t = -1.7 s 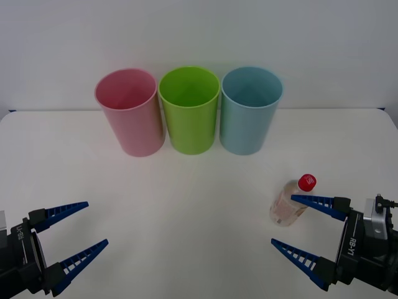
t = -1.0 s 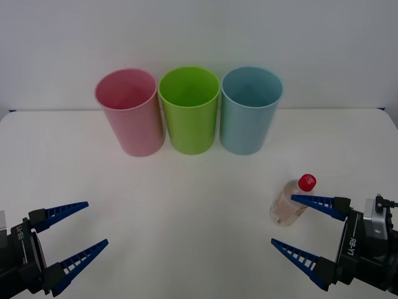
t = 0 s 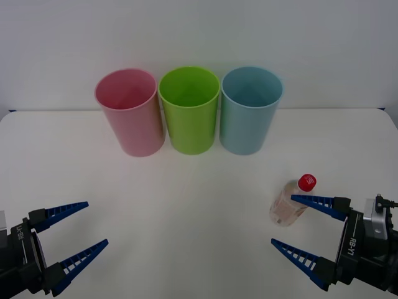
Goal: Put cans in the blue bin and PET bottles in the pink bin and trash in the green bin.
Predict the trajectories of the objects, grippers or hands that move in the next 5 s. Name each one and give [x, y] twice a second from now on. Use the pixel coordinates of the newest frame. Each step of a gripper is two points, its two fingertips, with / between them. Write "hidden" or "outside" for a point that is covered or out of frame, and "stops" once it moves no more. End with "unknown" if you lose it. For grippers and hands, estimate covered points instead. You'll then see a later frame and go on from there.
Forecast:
robot's right gripper: [275, 240]/[293, 199] [275, 240]/[293, 199] [291, 251]/[309, 206] [315, 257]/[335, 217] [319, 256]/[340, 221] [295, 242]/[318, 213] [275, 219]/[301, 195] [262, 210]/[288, 191] [268, 216]/[294, 198] [263, 209]/[289, 192] [263, 206]/[287, 187]

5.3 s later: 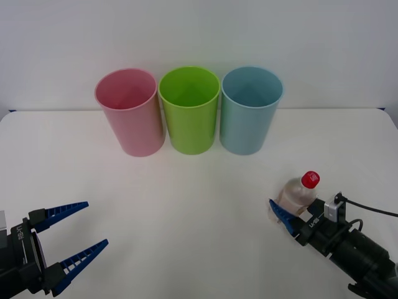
clear PET bottle with red cap: [293, 199] [288, 199] [277, 182] [258, 150] [223, 106] [188, 66] [151, 47] [124, 35] [112, 32] [114, 39] [117, 48]
robot's right gripper: [273, 200]/[285, 190] [275, 199]/[280, 194] [265, 183]/[270, 178] [246, 155]/[251, 149] [210, 108]/[216, 102] [169, 71]/[177, 65] [134, 47]/[142, 43] [110, 42]/[118, 39] [100, 40]/[109, 37] [108, 48]/[116, 45] [110, 55]/[118, 52]

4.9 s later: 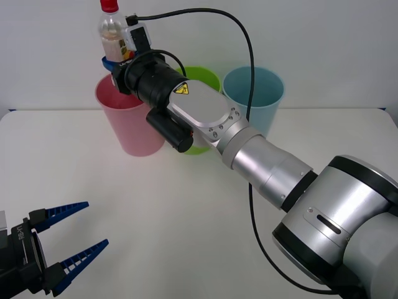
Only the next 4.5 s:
clear PET bottle with red cap: [117, 47] [117, 52] [127, 100] [131, 112] [130, 115] [128, 116] stops
robot's right gripper: [110, 54]/[118, 51] [106, 58]/[122, 51] [94, 62]/[132, 46] [87, 58]/[126, 41] [114, 31]/[152, 16] [183, 64]/[215, 44] [249, 129]/[274, 100] [292, 192]/[311, 157] [307, 214]/[322, 175] [310, 223]/[325, 185]

